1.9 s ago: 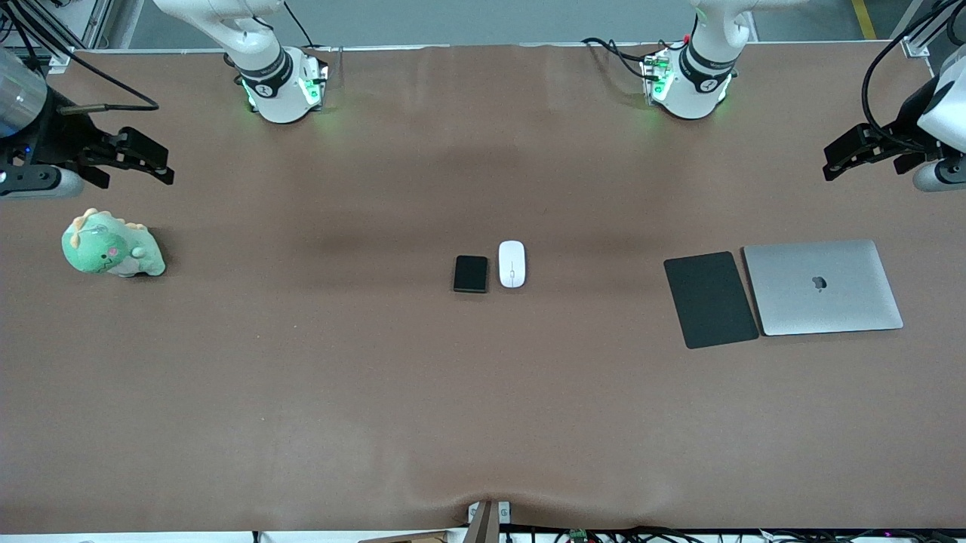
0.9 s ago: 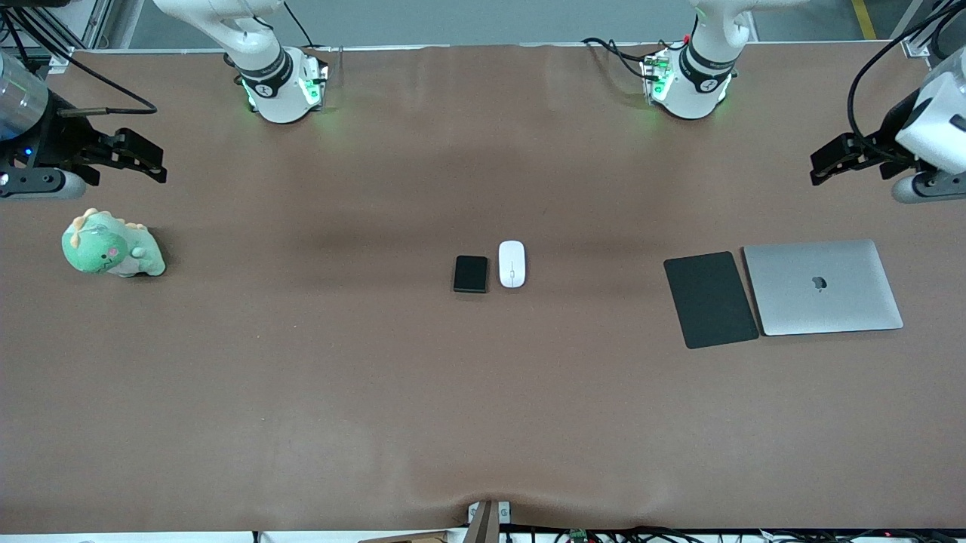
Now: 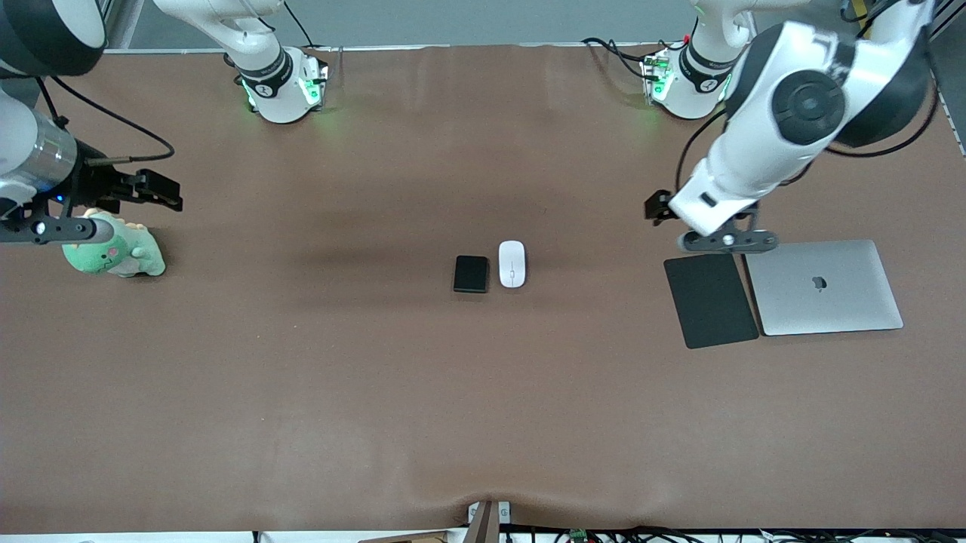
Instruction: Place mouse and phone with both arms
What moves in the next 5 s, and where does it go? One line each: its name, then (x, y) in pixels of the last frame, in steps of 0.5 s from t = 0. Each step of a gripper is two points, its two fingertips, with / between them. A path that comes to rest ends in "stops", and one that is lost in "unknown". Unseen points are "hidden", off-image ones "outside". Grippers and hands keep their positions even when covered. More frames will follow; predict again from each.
white computer mouse: (512, 264) (512, 264) (512, 264) hidden hidden hidden hidden hidden hidden (711, 302) (712, 301)
robot's left gripper: (655, 221)/(707, 221) (574, 237)/(620, 237) (519, 245)/(560, 241) (501, 254)/(538, 250) (491, 259)/(526, 255) (499, 264)/(529, 261) (502, 266)/(526, 263) (543, 300)/(569, 297) (639, 309)/(668, 308) (695, 306)/(723, 305) (694, 297)/(720, 297)
robot's right gripper: (122, 209)/(179, 207) (132, 236)/(187, 234) (136, 238)/(191, 237) (158, 245)/(211, 249) (191, 242)/(243, 248) (252, 242)/(304, 245) (320, 247)/(370, 243) (348, 271)/(394, 268) (411, 273)/(453, 272) (437, 277)/(476, 276) (450, 278)/(489, 279)

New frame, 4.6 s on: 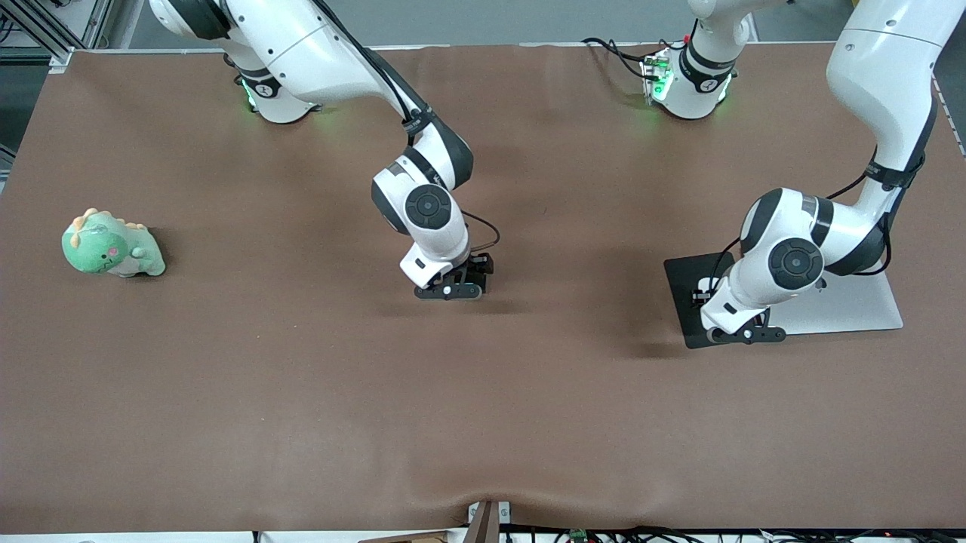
small black phone: (471, 273) hidden hidden hidden hidden (337, 339) (302, 327) (243, 307) (187, 288) (184, 278) (188, 276)
robot's left gripper: (699, 305)/(727, 304) (698, 296)/(724, 296) (706, 297)/(732, 296) (704, 300)/(733, 299) (711, 314)/(753, 312) (759, 307)/(812, 301) (785, 279)/(842, 269) (805, 258)/(866, 249) (829, 239)/(896, 232) (840, 211)/(911, 205) (832, 195)/(901, 189)
robot's right gripper: (441, 275)/(480, 275) (451, 279)/(489, 281) (452, 279)/(490, 281) (451, 279)/(488, 282) (452, 286)/(483, 288) (375, 328)/(409, 336) (242, 351)/(277, 362) (182, 319)/(217, 325) (171, 298)/(206, 299) (170, 289)/(203, 287) (174, 286)/(205, 284)

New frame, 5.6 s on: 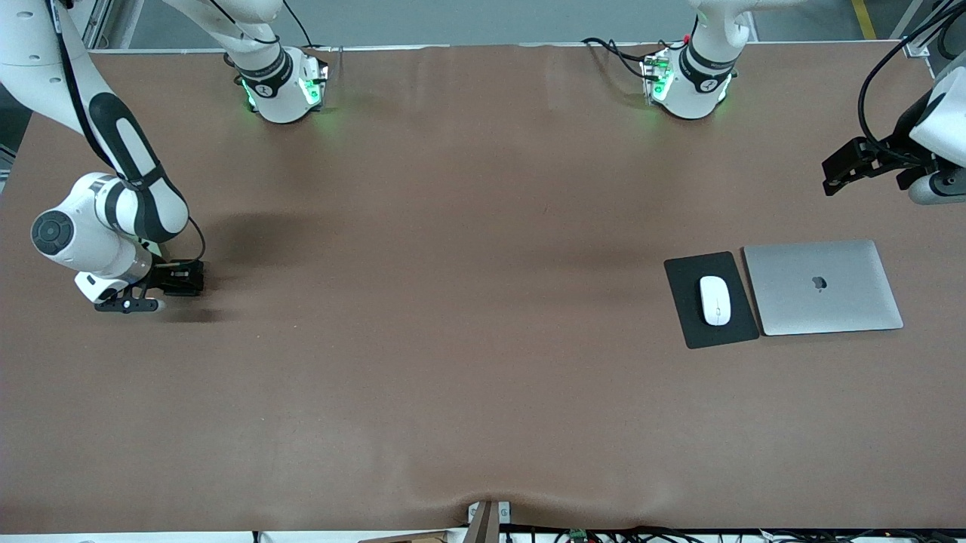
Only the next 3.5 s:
robot's right gripper: (168, 286)/(198, 286) (169, 286)/(202, 288) (160, 285)/(198, 285) (174, 281)/(218, 274) (125, 252)/(178, 244) (67, 204)/(130, 196) (79, 179)/(138, 172) (89, 167)/(147, 165)

